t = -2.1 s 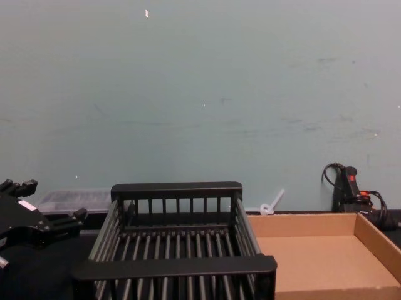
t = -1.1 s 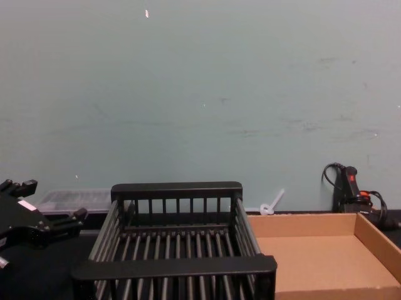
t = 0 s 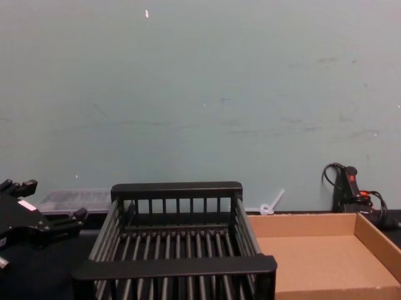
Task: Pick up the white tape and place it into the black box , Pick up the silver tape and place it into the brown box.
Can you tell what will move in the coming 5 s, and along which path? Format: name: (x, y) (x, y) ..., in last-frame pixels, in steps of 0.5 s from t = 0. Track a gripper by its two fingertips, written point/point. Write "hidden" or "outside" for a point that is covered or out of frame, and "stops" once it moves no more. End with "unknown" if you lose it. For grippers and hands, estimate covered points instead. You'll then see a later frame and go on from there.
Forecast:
white tape roll: hidden hidden hidden (396, 287) (367, 242) (312, 213) (259, 199) (230, 196) (224, 221) (197, 257) (190, 265)
right gripper: outside outside outside outside (373, 214)/(380, 209) (325, 195)/(332, 190) (272, 181)/(279, 176) (244, 177)/(250, 173) (237, 178)/(247, 170) (229, 182)/(254, 167) (224, 187)/(261, 163)

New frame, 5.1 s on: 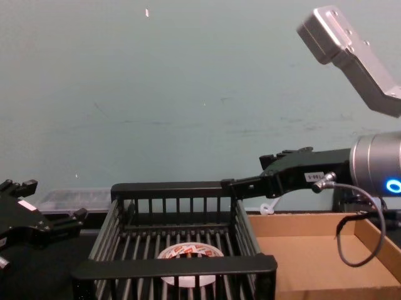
right gripper: (223, 187)/(262, 163) (254, 181)/(293, 157) (316, 215)/(353, 187) (347, 297)/(380, 256) outside outside outside outside outside outside outside

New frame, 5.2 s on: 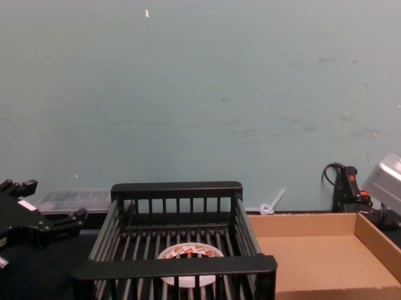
silver tape roll: hidden hidden hidden (341, 279) (342, 258) (340, 246) (338, 258) (338, 269) stops
right gripper: outside outside outside (341, 260)/(350, 253) (344, 242)/(352, 235) (341, 232)/(349, 225) (337, 234)/(348, 226) (333, 236)/(350, 225) (327, 240)/(355, 221) (324, 238)/(361, 214) (331, 217)/(373, 193)

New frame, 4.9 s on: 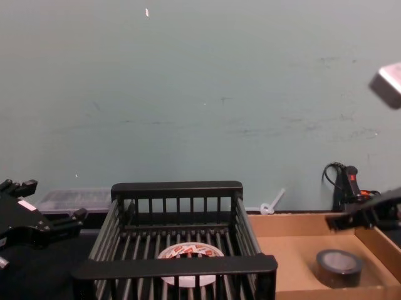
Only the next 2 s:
right gripper: (328, 223)/(369, 199) (343, 193)/(391, 166) (360, 222)/(400, 192) (366, 231)/(400, 204) (366, 232)/(400, 205)

